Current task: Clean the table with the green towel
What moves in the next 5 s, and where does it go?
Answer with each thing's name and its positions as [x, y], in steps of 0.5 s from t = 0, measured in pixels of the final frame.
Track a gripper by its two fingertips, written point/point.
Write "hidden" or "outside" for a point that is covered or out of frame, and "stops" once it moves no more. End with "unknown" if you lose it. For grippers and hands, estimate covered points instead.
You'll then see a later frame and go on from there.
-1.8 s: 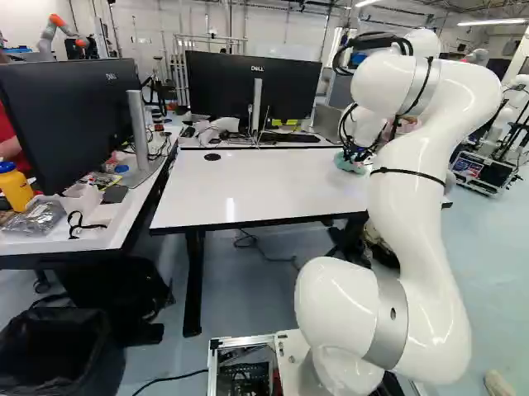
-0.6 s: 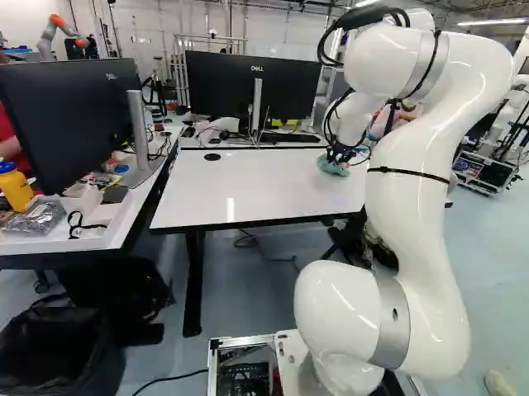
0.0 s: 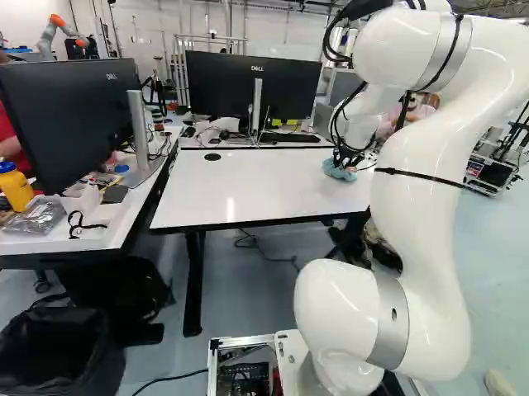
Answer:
robot's right gripper: [336, 170]/[342, 171] [344, 169]/[350, 170] [341, 166]/[347, 167] [343, 162]/[348, 163] [343, 165]/[349, 167] [343, 169]/[350, 170] [343, 171]/[350, 173] [343, 171]/[350, 172] [337, 158]/[344, 159] [335, 154]/[341, 155] [336, 159]/[343, 160]

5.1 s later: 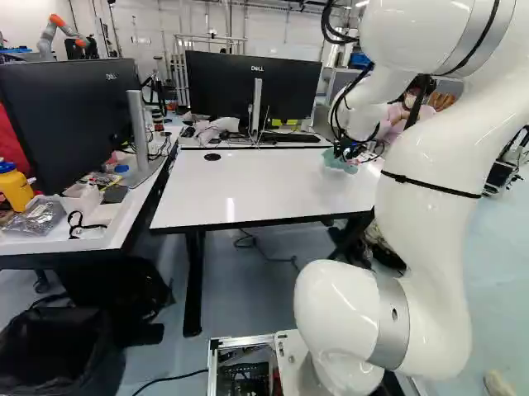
green towel: [340, 161] [338, 166] [337, 169] [336, 172] [336, 172] [336, 170] [332, 168] [328, 169] [332, 172] [339, 172] [338, 169]
robot's right gripper: [337, 160]/[343, 161] [336, 164]/[342, 165] [335, 167]/[341, 168] [334, 171]/[340, 173] [334, 173]/[340, 174] [334, 171]/[340, 172] [330, 167]/[335, 168] [323, 169]/[329, 170] [329, 173]/[335, 174] [339, 173]/[345, 174] [336, 168]/[342, 169]

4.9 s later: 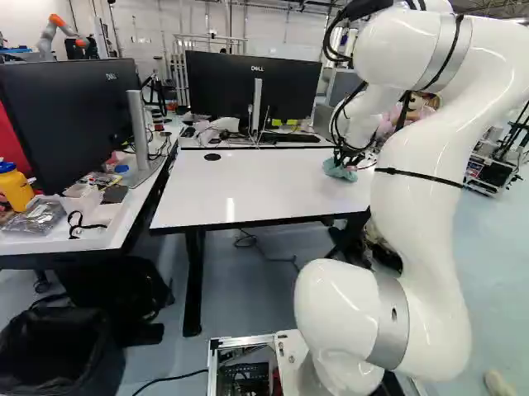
green towel: [340, 170] [331, 166] [328, 169] [331, 171] [338, 172] [339, 171] [340, 174] [341, 177] [341, 175] [341, 167] [343, 162]
robot's right gripper: [337, 169]/[343, 170] [329, 166]/[335, 167] [323, 168]/[329, 169] [328, 173]/[334, 174] [335, 173]/[341, 174] [337, 169]/[343, 170] [337, 174]/[344, 176] [338, 176]/[345, 178] [338, 175]/[344, 176] [338, 167]/[344, 168] [340, 161]/[346, 163]

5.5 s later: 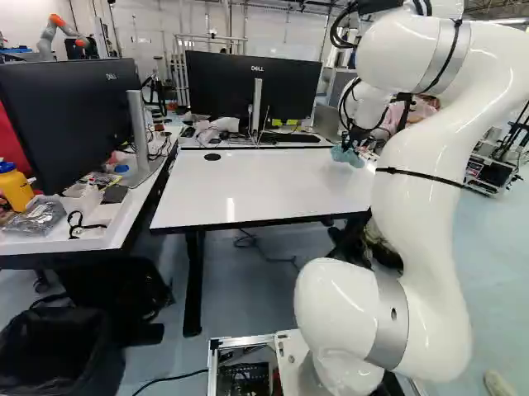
green towel: [347, 157] [355, 151] [360, 148] [358, 153] [357, 157] [355, 160] [355, 161] [355, 162] [353, 162] [350, 161] [349, 158]
robot's right gripper: [344, 155]/[350, 156] [351, 150]/[357, 152] [357, 146]/[362, 147] [356, 150]/[361, 151] [354, 156]/[359, 157] [353, 158]/[359, 159] [352, 162]/[358, 163] [352, 164]/[357, 166] [352, 164]/[357, 165] [345, 161]/[350, 162] [345, 158]/[350, 159]

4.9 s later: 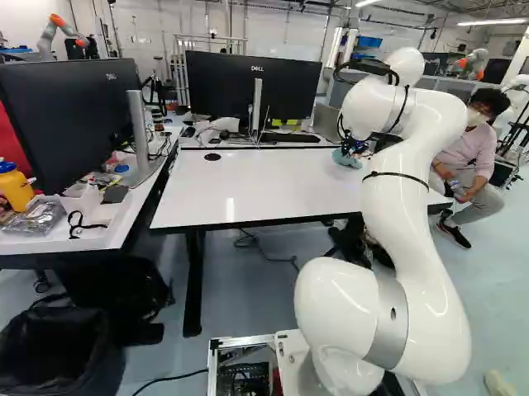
green towel: [347, 158] [355, 158] [360, 161] [362, 164] [358, 165] [353, 163] [355, 161] [359, 162] [362, 165] [355, 166] [350, 163]
robot's right gripper: [344, 158]/[349, 159] [352, 158]/[358, 159] [359, 161]/[365, 163] [360, 166]/[366, 167] [354, 167]/[360, 168] [347, 163]/[352, 164] [349, 160]/[354, 161] [358, 162]/[363, 163] [360, 166]/[366, 167] [352, 166]/[358, 168] [346, 163]/[351, 165]

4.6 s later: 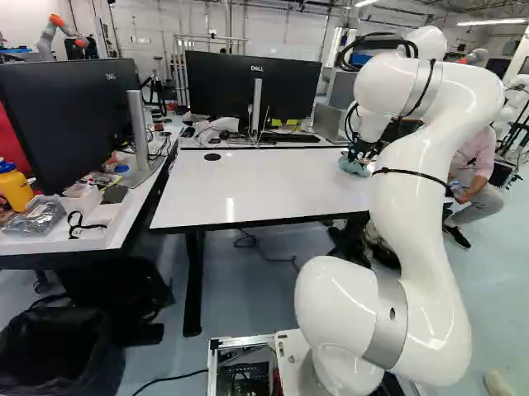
green towel: [354, 166] [349, 163] [348, 165] [348, 167] [349, 167] [343, 164] [331, 160] [319, 156] [309, 152] [298, 148] [289, 145]
robot's right gripper: [350, 166]/[356, 167] [346, 162]/[352, 164] [346, 163]/[352, 164] [345, 167]/[352, 168] [346, 166]/[352, 167] [340, 164]/[346, 165] [328, 160]/[334, 161] [317, 156]/[323, 156] [307, 151]/[313, 152] [297, 147]/[302, 148] [286, 145]/[291, 145]

